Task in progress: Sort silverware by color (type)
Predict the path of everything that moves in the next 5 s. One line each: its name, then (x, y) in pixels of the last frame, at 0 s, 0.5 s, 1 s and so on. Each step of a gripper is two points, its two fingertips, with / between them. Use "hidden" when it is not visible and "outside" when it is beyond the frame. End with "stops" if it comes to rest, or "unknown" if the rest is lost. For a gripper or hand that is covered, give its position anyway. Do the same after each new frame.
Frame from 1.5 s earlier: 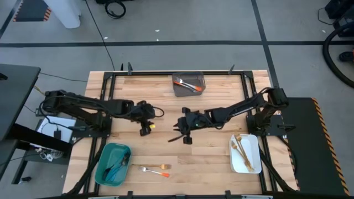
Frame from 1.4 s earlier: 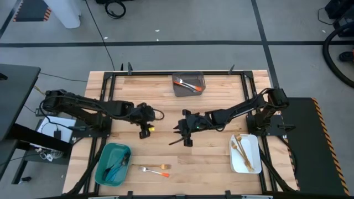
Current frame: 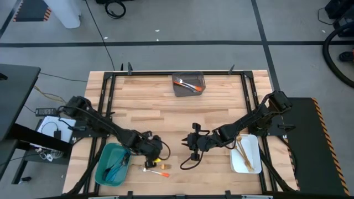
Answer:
gold fork: (153, 166) (153, 166) (153, 166) (153, 166) (153, 166) (153, 166) (154, 159) (155, 150) (158, 145) (162, 139) (169, 134)
robot's left gripper: (156, 150)/(156, 155) (156, 159)/(157, 165) (156, 162)/(157, 168) (156, 163)/(157, 167) (155, 165)/(156, 169) (155, 164)/(155, 167) (154, 162)/(154, 162) (157, 152)/(157, 152) (161, 145)/(161, 145) (164, 138)/(164, 138) (171, 134)/(171, 135)
robot's right gripper: (182, 144)/(182, 141) (182, 142)/(183, 139) (181, 142)/(181, 139) (180, 141)/(180, 138) (180, 141)/(180, 138) (180, 141)/(180, 138) (180, 141)/(180, 138) (181, 145)/(181, 142) (187, 142)/(187, 139) (190, 143)/(190, 140) (190, 145)/(191, 142)

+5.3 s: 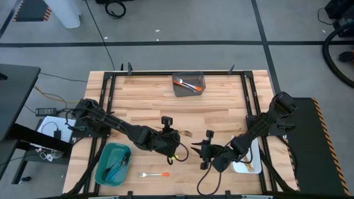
gold fork: (175, 131) (180, 132) (186, 133) (188, 129) (191, 125) (190, 123) (186, 117) (186, 116) (186, 116) (188, 115) (191, 118)
robot's left gripper: (177, 131)/(177, 131) (183, 132)/(183, 132) (188, 133)/(188, 133) (190, 131)/(190, 132) (191, 124)/(191, 125) (189, 122)/(189, 123) (187, 116)/(187, 117) (187, 118)/(187, 118) (188, 116)/(188, 117) (188, 111)/(189, 117) (187, 107)/(188, 112)
robot's right gripper: (191, 147)/(192, 143) (192, 148)/(193, 145) (192, 148)/(193, 145) (190, 145)/(191, 142) (189, 135)/(190, 130) (183, 132)/(186, 124) (185, 121)/(190, 115) (184, 116)/(188, 111) (183, 114)/(185, 111) (189, 109)/(190, 108) (188, 114)/(189, 113)

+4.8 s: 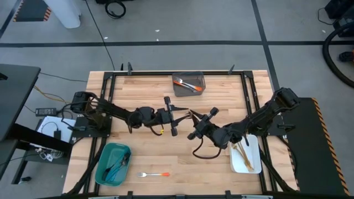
gold fork: (190, 115) (193, 122) (195, 128) (203, 133) (214, 138) (223, 140) (230, 141) (236, 143) (241, 146) (243, 149) (244, 150)
robot's left gripper: (188, 108)/(190, 114) (184, 105)/(185, 111) (181, 102)/(182, 107) (181, 102)/(182, 107) (181, 102)/(182, 107) (181, 103)/(182, 108) (179, 105)/(180, 111) (177, 108)/(177, 114) stops
robot's right gripper: (189, 112)/(190, 110) (187, 117)/(188, 116) (193, 129)/(193, 128) (205, 139)/(205, 138) (214, 146)/(214, 145) (224, 149)/(225, 148) (231, 145)/(231, 144) (238, 150)/(239, 149) (240, 149)/(241, 148) (243, 152)/(244, 151) (245, 152)/(246, 151)

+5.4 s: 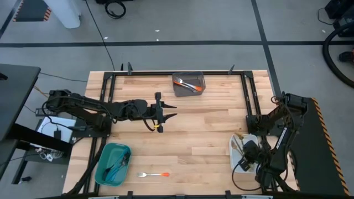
robot's left gripper: (177, 108)/(177, 113) (176, 114)/(176, 120) (173, 121)/(172, 127) (164, 133)/(164, 138) (159, 146)/(159, 151) (156, 153)/(156, 157) (154, 156)/(154, 161) (152, 159)/(152, 164) (152, 166)/(153, 171) (153, 171)/(154, 176) (151, 173)/(152, 178)
robot's right gripper: (246, 153)/(248, 151) (246, 151)/(250, 148) (237, 145)/(241, 141) (223, 143)/(225, 139) (213, 141)/(215, 135) (205, 143)/(206, 138) (199, 138)/(199, 132) (194, 136)/(195, 130) (186, 137)/(186, 131) (180, 133)/(181, 127) (180, 132)/(181, 127)

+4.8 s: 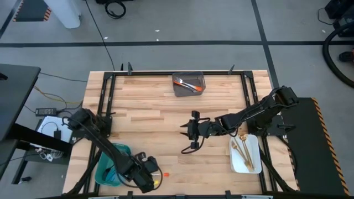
silver fork with orange handle: (153, 175) (153, 175) (153, 175) (153, 173) (153, 172) (152, 168) (152, 162) (153, 154) (157, 145) (161, 136) (164, 127)
robot's left gripper: (150, 171)/(152, 177) (150, 174)/(151, 179) (150, 171)/(151, 176) (148, 167)/(149, 172) (150, 169)/(150, 174) (150, 170)/(150, 174) (150, 171)/(150, 171) (150, 155)/(150, 155) (155, 145)/(155, 145) (160, 133)/(160, 133) (162, 126)/(162, 126)
robot's right gripper: (180, 132)/(180, 127) (180, 132)/(181, 127) (181, 133)/(181, 127) (181, 133)/(181, 127) (181, 133)/(181, 127) (181, 134)/(181, 129) (182, 135)/(183, 129) (186, 141)/(186, 135) (190, 145)/(190, 139) (194, 147)/(194, 141) (196, 145)/(197, 139)

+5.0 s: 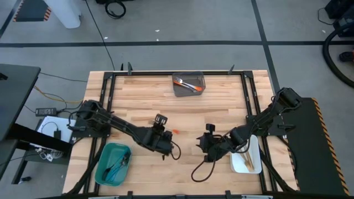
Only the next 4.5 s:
silver fork with orange handle: (164, 127) (167, 119) (171, 111) (180, 99) (186, 88) (186, 82) (186, 78) (185, 79) (185, 81) (186, 85)
robot's left gripper: (162, 126)/(162, 126) (163, 119)/(163, 119) (169, 110)/(169, 110) (178, 98)/(178, 99) (184, 87)/(184, 88) (185, 79)/(185, 79) (187, 78)/(187, 79) (185, 81)/(185, 81) (184, 84)/(184, 85) (183, 83)/(185, 86)

